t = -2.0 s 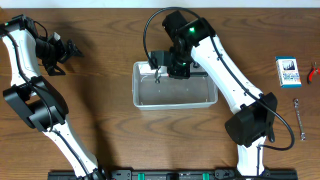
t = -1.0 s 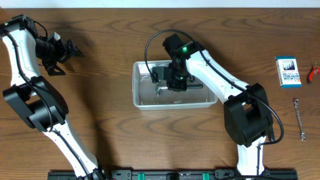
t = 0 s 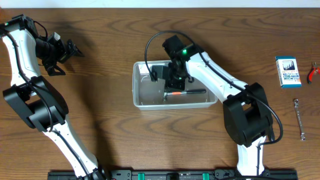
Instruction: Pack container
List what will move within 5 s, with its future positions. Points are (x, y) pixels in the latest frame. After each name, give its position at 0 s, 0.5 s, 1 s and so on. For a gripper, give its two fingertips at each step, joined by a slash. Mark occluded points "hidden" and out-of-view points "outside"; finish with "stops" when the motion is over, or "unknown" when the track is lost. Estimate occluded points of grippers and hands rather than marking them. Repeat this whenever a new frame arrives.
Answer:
robot's right gripper: (167, 91)/(168, 80) (185, 74)/(201, 50) (230, 97)/(261, 84) (251, 115)/(287, 116) (266, 109)/(300, 118) (276, 111)/(310, 111) (275, 110)/(308, 109) (266, 111)/(293, 109) (260, 120)/(287, 119) (259, 121)/(283, 122) (261, 117)/(286, 116)

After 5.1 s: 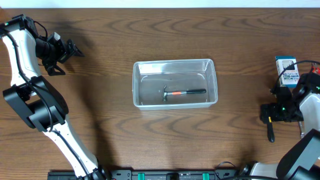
robot's right gripper: (261, 118)/(285, 117) (258, 123)/(281, 122) (257, 127)/(281, 128) (255, 121)/(278, 121) (254, 123)/(277, 124) (257, 126)/(280, 127) (257, 127)/(279, 127) stops

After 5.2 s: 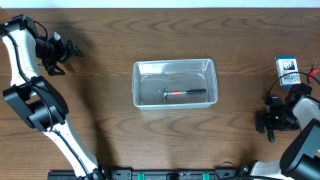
black and yellow screwdriver: (270, 125) (270, 125) (270, 125) (270, 125) (274, 116) (268, 83) (251, 50) hidden (182, 80) hidden hidden
robot's right gripper: (258, 129)/(281, 128) (259, 129)/(279, 128) (264, 128)/(276, 128) (268, 128)/(273, 128) (270, 126)/(273, 126) (278, 84)/(281, 83) (218, 50)/(220, 48) (190, 56)/(191, 53) (184, 74)/(184, 70) (182, 82)/(183, 78) (177, 78)/(181, 55)

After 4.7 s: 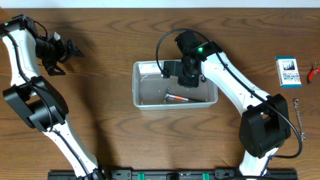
robot's right gripper: (182, 84)/(183, 76) (186, 61)/(198, 36) (278, 35)/(312, 34) (281, 39)/(311, 40) (300, 16)/outside (290, 49)/(319, 52) (295, 52)/outside (282, 46)/(307, 51) (295, 40)/outside (297, 47)/outside (291, 57)/(317, 57)

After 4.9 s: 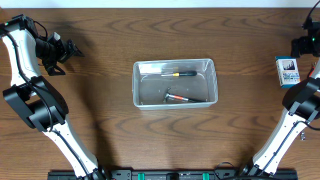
black and yellow screwdriver: (180, 74) (180, 74) (180, 74) (180, 74) (180, 74) (180, 74) (180, 74) (180, 74) (180, 75) (179, 78) (179, 81)
blue and white box: (288, 72) (288, 72) (288, 72) (288, 72) (288, 72) (288, 72) (279, 68) (244, 49) (205, 47) (168, 95) (166, 97)
robot's right gripper: (293, 56)/(319, 56) (283, 61)/(306, 62) (279, 66)/(301, 66) (277, 75)/(299, 76) (279, 75)/(299, 75) (281, 75)/(298, 75) (275, 73)/(291, 72) (261, 40)/(278, 33) (200, 54)/(210, 34) (182, 75)/(185, 55) (194, 67)/(207, 45)

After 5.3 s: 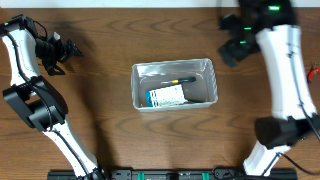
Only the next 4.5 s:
robot's right gripper: (230, 60)/(256, 46) (276, 103)/(313, 104) (283, 106)/(318, 104) (286, 117)/(315, 114) (302, 120)/outside (297, 120)/outside (296, 121)/outside (292, 119)/(317, 118) (291, 121)/(315, 119) (287, 124)/(312, 122)

